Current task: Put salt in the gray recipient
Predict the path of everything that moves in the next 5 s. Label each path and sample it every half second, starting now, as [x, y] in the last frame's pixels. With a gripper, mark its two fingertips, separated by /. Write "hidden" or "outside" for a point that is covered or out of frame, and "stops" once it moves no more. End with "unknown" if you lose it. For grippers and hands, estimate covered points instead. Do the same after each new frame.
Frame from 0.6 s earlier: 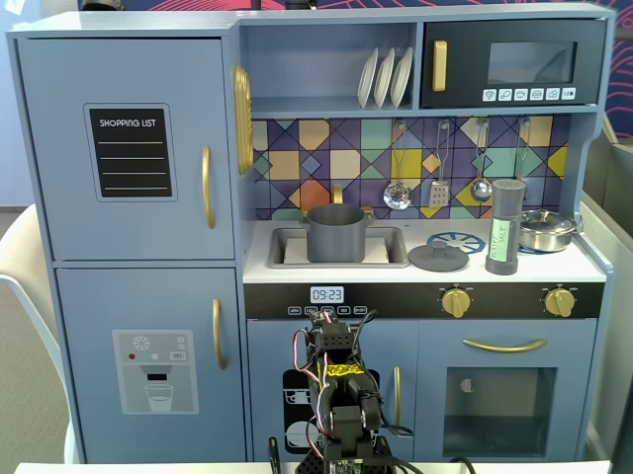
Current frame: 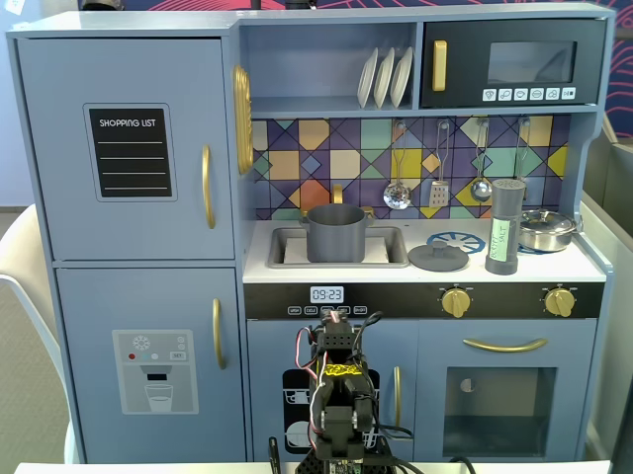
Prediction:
gray salt shaker: [505, 226] [505, 226] [505, 226] [505, 226] [507, 224] [509, 221] [454, 185] [361, 169] [325, 174] [326, 172] [325, 160]
black robot gripper: [339, 318]/[334, 318] [408, 283]/[397, 281] [478, 248]/[460, 245] [518, 232]/[489, 228] [528, 226]/[494, 223] [531, 217]/[497, 216] [468, 192]/[441, 176] [363, 182]/[361, 153] [317, 185]/[333, 157] [314, 182]/[336, 158] [312, 168]/[335, 146]

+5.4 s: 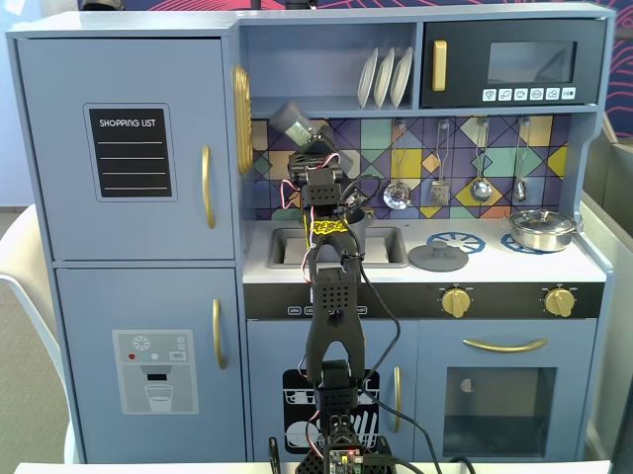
gray salt shaker: [318, 146] [315, 155] [312, 152] [369, 166] [441, 184] [488, 201] [496, 213] [503, 226] stops
black robot gripper: [306, 155]/[328, 128] [305, 165]/[326, 139] [306, 164]/[321, 134] [373, 174]/[371, 152] [456, 186]/[435, 176] [510, 198]/[476, 195] [518, 210]/[484, 207] [526, 222]/[492, 220] [521, 234]/[489, 228] [426, 255]/[404, 251] [354, 285]/[342, 284]

